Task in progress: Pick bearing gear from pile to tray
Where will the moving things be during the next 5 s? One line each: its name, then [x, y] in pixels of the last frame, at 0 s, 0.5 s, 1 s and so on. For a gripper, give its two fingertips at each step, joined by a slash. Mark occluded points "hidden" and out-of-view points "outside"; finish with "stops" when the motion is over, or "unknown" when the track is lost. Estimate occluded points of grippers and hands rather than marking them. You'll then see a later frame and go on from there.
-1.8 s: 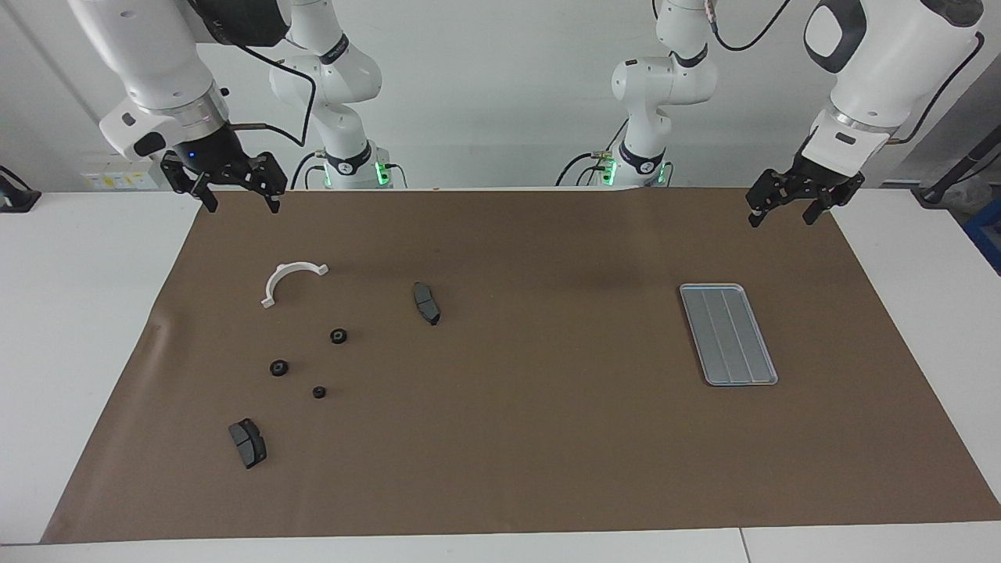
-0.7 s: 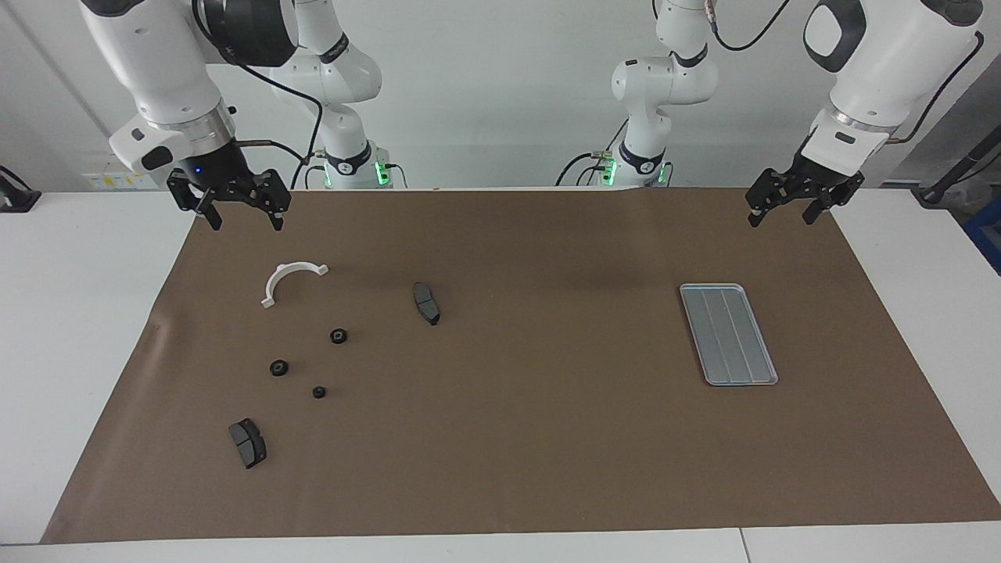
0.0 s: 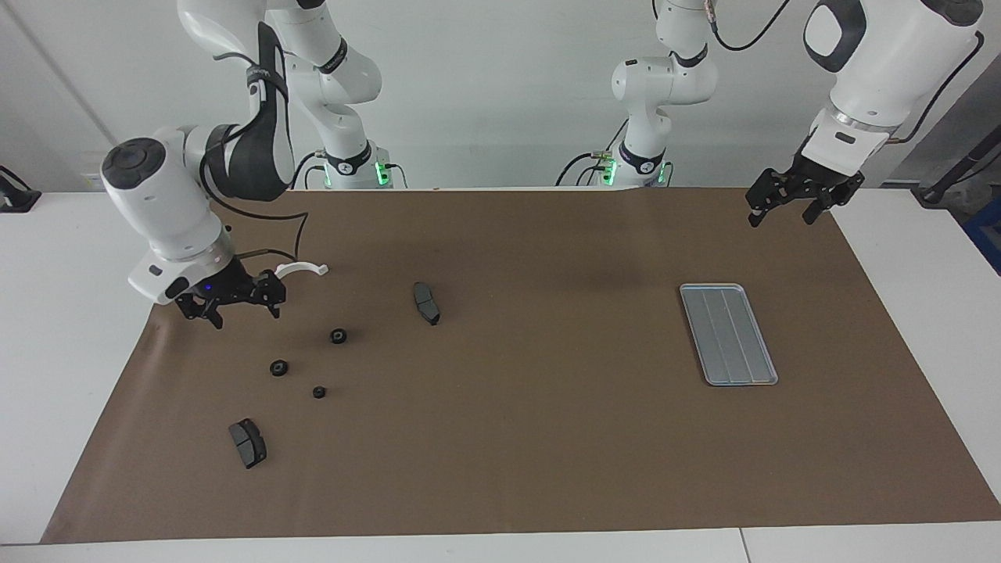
black bearing gear: [278, 368] [278, 368] [278, 368] [278, 368] [277, 368] [282, 361] [336, 339] [429, 317] [499, 310] [525, 316] [530, 321]
robot's right gripper: [221, 323]/[274, 314] [238, 363]/[286, 351] [247, 375]/[293, 362] [253, 377]/[291, 367] [262, 377]/[285, 371] [267, 376]/[284, 371] [315, 344]/[333, 341] [424, 320]/[441, 320] [496, 310]/[512, 311] [524, 321]/[539, 323] [507, 322]/[542, 328]

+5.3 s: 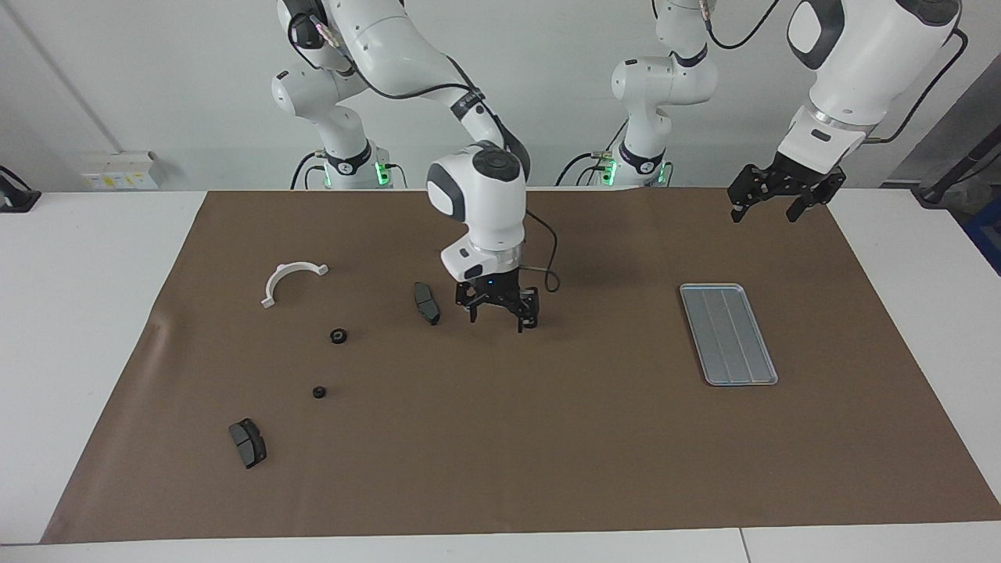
black bearing gear: [530, 321] [530, 321] [530, 321] [530, 321] [530, 321] [530, 321] [530, 321] [530, 322] [546, 330] [637, 338] [689, 337]
black bearing gear: [338, 336] [338, 336] [338, 336] [338, 336] [338, 336] [338, 336] [338, 336] [342, 334] [364, 323] [428, 309] [478, 314]
robot's left gripper: [741, 216]/[792, 215] [705, 216]/[756, 214] [586, 243]/[635, 239] [532, 286]/[578, 284] [507, 318]/[549, 316] [504, 317]/[545, 315] [509, 319]/[540, 317] [518, 319]/[533, 318] [519, 319]/[534, 318] [631, 338]/[646, 334] [723, 330]/[738, 328]
robot's right gripper: [470, 321]/[514, 330] [352, 329]/[402, 333] [296, 344]/[345, 333] [305, 342]/[349, 329] [313, 340]/[351, 329] [324, 340]/[352, 332] [326, 341]/[352, 333] [332, 340]/[347, 336] [348, 328]/[365, 326] [414, 310]/[430, 310] [497, 313]/[513, 314]

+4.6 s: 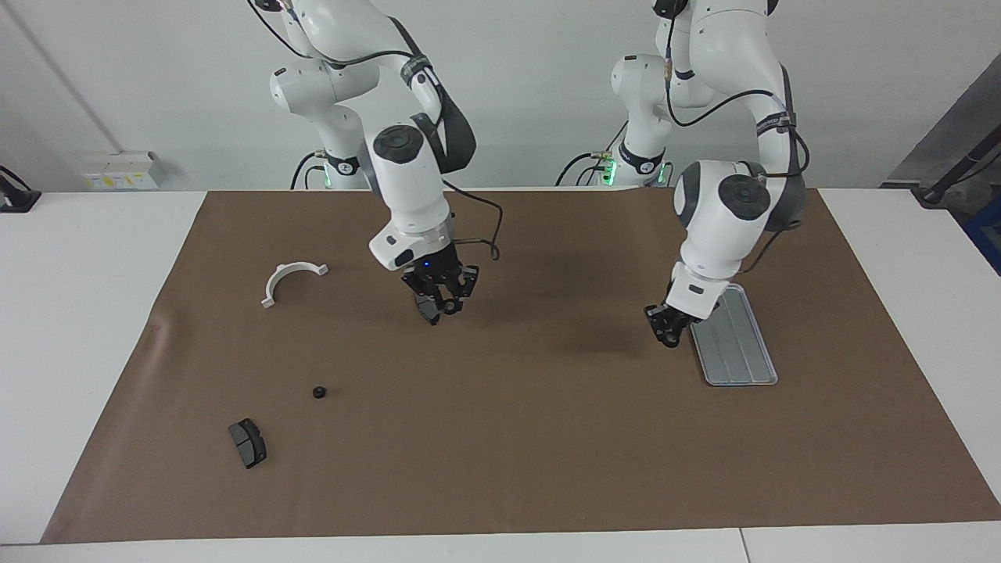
black bearing gear: [669, 339] [695, 336] [720, 333] stops
black bearing gear: [449, 305] [487, 317] [526, 328] [526, 332] [526, 332] [526, 332] [526, 332] [526, 332] [526, 332] [526, 332] [556, 340]
robot's left gripper: [658, 337]/[672, 334] [728, 327]/[743, 325] [711, 327]/[738, 325] [682, 335]/[723, 330] [581, 327]/[623, 324] [517, 331]/[556, 332] [511, 332]/[546, 333] [512, 332]/[543, 333] [514, 332]/[538, 333] [516, 332]/[534, 333] [528, 336]/[544, 336]
robot's right gripper: [438, 308]/[455, 308] [511, 316]/[527, 318] [519, 330]/[535, 333] [498, 330]/[536, 336] [369, 345]/[416, 352] [280, 370]/[331, 364] [291, 387]/[339, 377] [294, 394]/[335, 386] [302, 395]/[333, 387] [311, 394]/[322, 391] [311, 387]/[323, 385]

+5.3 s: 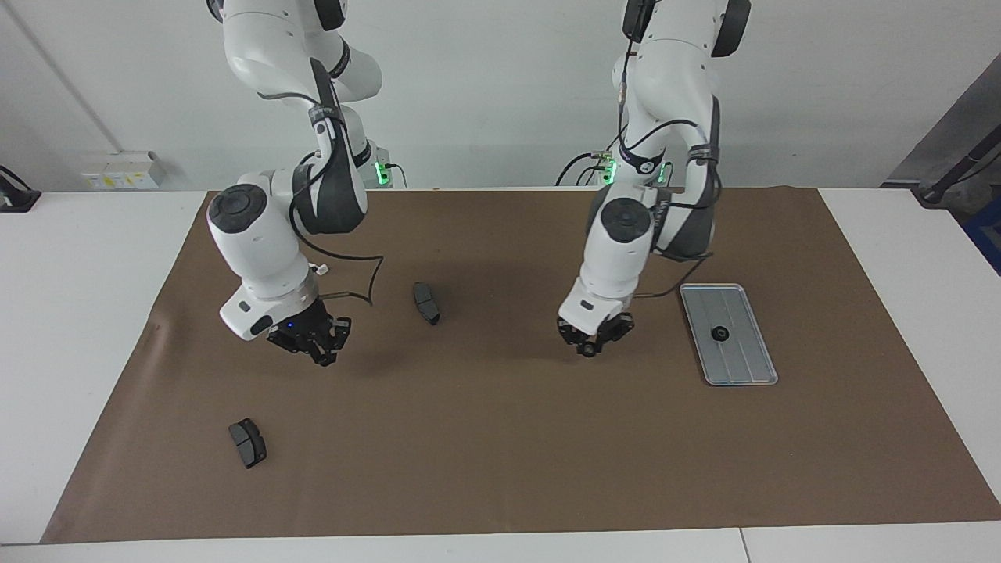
black bearing gear: [588, 349] [720, 321] [718, 305] stops
small black bearing gear: [325, 360] [418, 327] [502, 316] [512, 325] [518, 330] stops
robot's left gripper: [582, 350]/[598, 349] [718, 323]/[734, 322] [715, 304]/[730, 305] [709, 301]/[742, 302] [652, 312]/[695, 311] [548, 320]/[591, 319] [504, 327]/[541, 330] [503, 326]/[537, 329] [500, 325]/[529, 327] [505, 326]/[525, 328] [511, 327]/[521, 328]
robot's right gripper: [320, 359]/[332, 358] [412, 327]/[424, 327] [498, 317]/[509, 318] [512, 323]/[524, 324] [489, 324]/[531, 329] [390, 336]/[438, 343] [296, 315]/[349, 320] [231, 262]/[285, 268] [202, 210]/[256, 216] [195, 195]/[251, 201] [199, 200]/[254, 205]

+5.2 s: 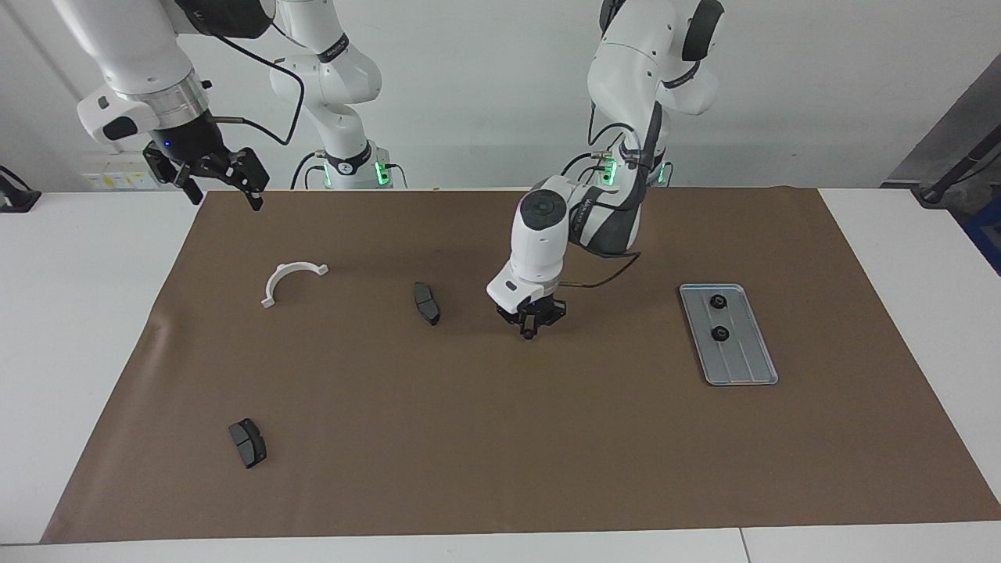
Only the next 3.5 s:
small black bearing gear: [529, 335] [665, 342] [746, 333] stops
robot's left gripper: [522, 331]/[532, 332] [667, 339]/[678, 339] [746, 329]/[756, 331] [734, 329]/[760, 332] [753, 286]/[800, 290] [755, 217]/[809, 219] [749, 199]/[804, 202] [753, 219]/[809, 221]

